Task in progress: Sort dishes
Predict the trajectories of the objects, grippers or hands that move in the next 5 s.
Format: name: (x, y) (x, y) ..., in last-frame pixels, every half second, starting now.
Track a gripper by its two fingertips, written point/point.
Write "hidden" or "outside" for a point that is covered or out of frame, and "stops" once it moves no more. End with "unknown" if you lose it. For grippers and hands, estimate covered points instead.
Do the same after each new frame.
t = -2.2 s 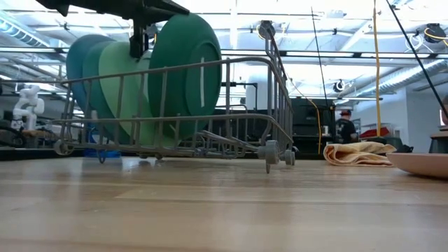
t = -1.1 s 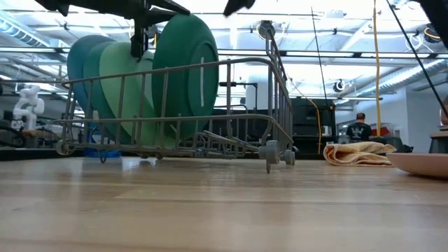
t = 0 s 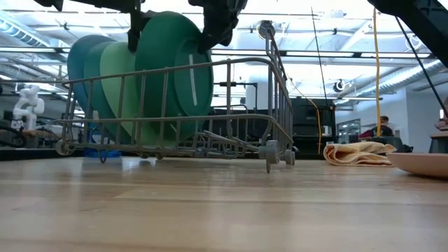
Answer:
dark green plate: (174, 76) (169, 77) (164, 70) (166, 80) (162, 86) (156, 90) (150, 94) stops
robot's left gripper: (183, 14)/outside (181, 19)/(184, 0) (178, 15)/(183, 2) (173, 22)/(179, 16) (168, 17)/(174, 12) (156, 7)/(163, 7) outside outside outside outside outside
robot's right gripper: (198, 52)/(198, 52) (199, 52)/(199, 52) (199, 51)/(199, 51) (198, 51)/(198, 51) (186, 58)/(186, 58) (177, 57)/(177, 57) outside outside outside outside outside

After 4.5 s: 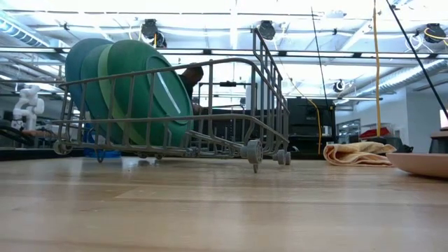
black plate: hidden hidden hidden hidden (420, 29) (306, 6) (241, 3) (230, 4) (219, 7) (198, 10) (193, 18)
pink plate: (435, 165) (433, 163) (431, 161) (428, 160) (426, 164) stops

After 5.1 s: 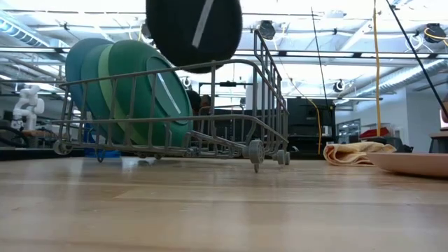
dark green plate: (150, 94) (150, 94) (143, 96) stops
black plate: (194, 21) (195, 64) (194, 80) (189, 89) (188, 96) (190, 96) (199, 97) (199, 97) (199, 97) (194, 99) (187, 103)
robot's left gripper: outside (201, 25)/(201, 24) (200, 40)/(201, 39) (200, 48)/(201, 47) (201, 62)/(204, 58) (200, 52)/(207, 40) (190, 49)/(199, 34) outside (233, 26)/(233, 26) (221, 47)/(221, 47) (190, 57)/(190, 57)

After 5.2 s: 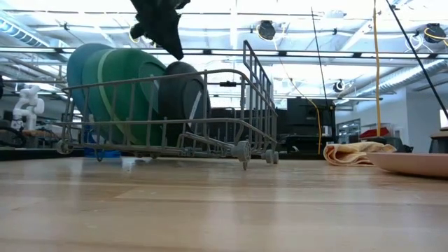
pink plate: (426, 164) (426, 164) (426, 164) (426, 164) (426, 164) (426, 164) (423, 164) (406, 109) hidden hidden hidden
robot's left gripper: (181, 55)/(181, 55) (190, 11)/(190, 11) outside outside outside outside outside outside outside outside outside

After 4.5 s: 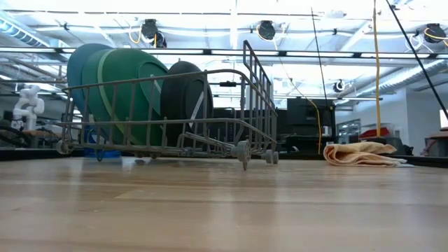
dark green plate: (141, 97) (141, 97) (141, 97) (141, 97) (141, 97) (141, 97) (135, 100) (132, 102) stops
black plate: (187, 104) (187, 104) (187, 104) (187, 104) (187, 104) (187, 104) (179, 107) (174, 109) stops
pink plate: hidden hidden hidden hidden hidden (213, 6) (214, 6) (201, 10) (194, 31) (203, 57) (199, 70)
gray wire dish rack: (165, 115) (165, 115) (165, 115) (165, 115) (165, 115) (165, 115) (156, 121) (150, 124) stops
robot's left gripper: outside outside outside outside outside outside outside outside outside (214, 35)/(215, 34) (207, 47)/(208, 47)

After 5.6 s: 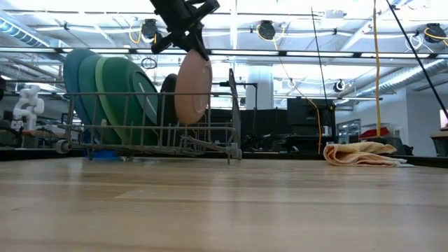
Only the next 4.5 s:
black plate: (172, 109) (158, 112) stops
pink plate: (193, 85) (178, 73) (184, 70) (184, 80) (185, 90) (185, 99) (184, 105) (185, 108) (186, 106) (187, 103)
robot's left gripper: (204, 57)/(205, 56) (188, 44)/(188, 44) (192, 40)/(193, 39) (200, 58)/(200, 58) (193, 51)/(194, 50) (191, 67)/(192, 67) (189, 74)/(190, 74) (189, 78)/(191, 76) (191, 77)/(196, 73) (186, 64)/(195, 55)
robot's right gripper: outside outside outside outside outside outside outside outside outside (218, 3)/(222, 8)

